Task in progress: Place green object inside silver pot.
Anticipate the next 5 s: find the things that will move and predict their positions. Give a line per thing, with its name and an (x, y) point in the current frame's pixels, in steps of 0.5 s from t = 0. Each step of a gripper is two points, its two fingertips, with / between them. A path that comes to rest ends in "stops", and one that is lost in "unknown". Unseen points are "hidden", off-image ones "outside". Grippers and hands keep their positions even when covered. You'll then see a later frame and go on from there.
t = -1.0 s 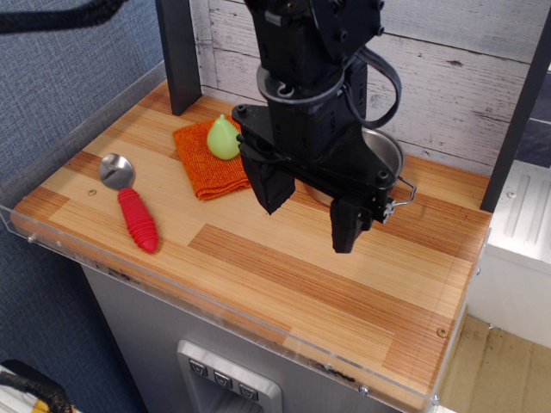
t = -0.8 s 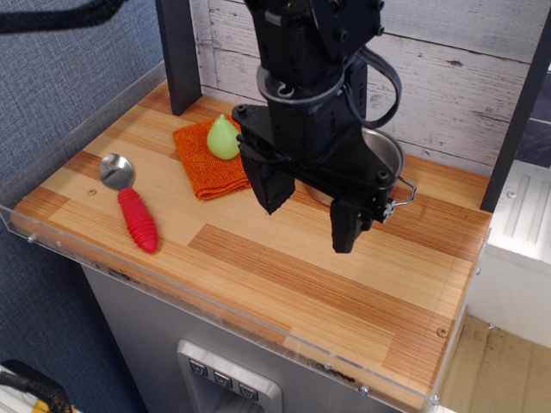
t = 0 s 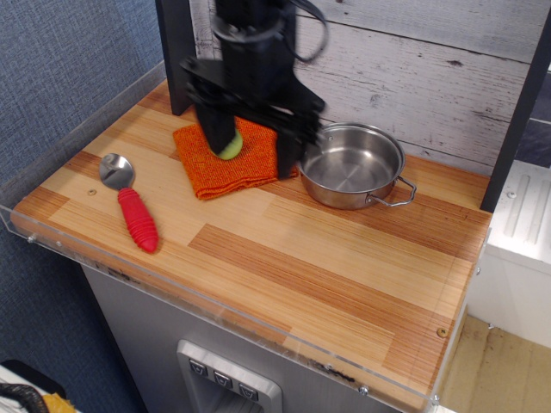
green pear: (225, 139) (225, 139) (225, 139) (223, 138) (220, 137) (224, 135) (220, 113) (231, 107) (282, 143) (327, 147) (346, 154)
black robot gripper: (219, 152)/(284, 176) (181, 120)/(241, 137) (173, 127)/(226, 137) (184, 139)/(234, 146) (189, 145)/(238, 151) (204, 145)/(244, 150) (198, 124)/(240, 130) (207, 118)/(254, 125) (258, 155)/(307, 163) (303, 157)/(351, 166) (324, 163)/(368, 173)

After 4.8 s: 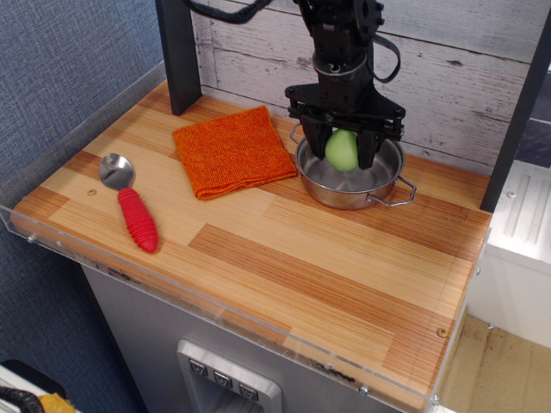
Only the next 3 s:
green pear: (343, 149) (350, 160) stops
black robot gripper: (320, 157)/(365, 168) (327, 166)/(371, 175) (321, 150)/(371, 159) (315, 135)/(372, 143) (261, 141)/(323, 150) (195, 162)/(263, 172) (159, 194)/(230, 205)

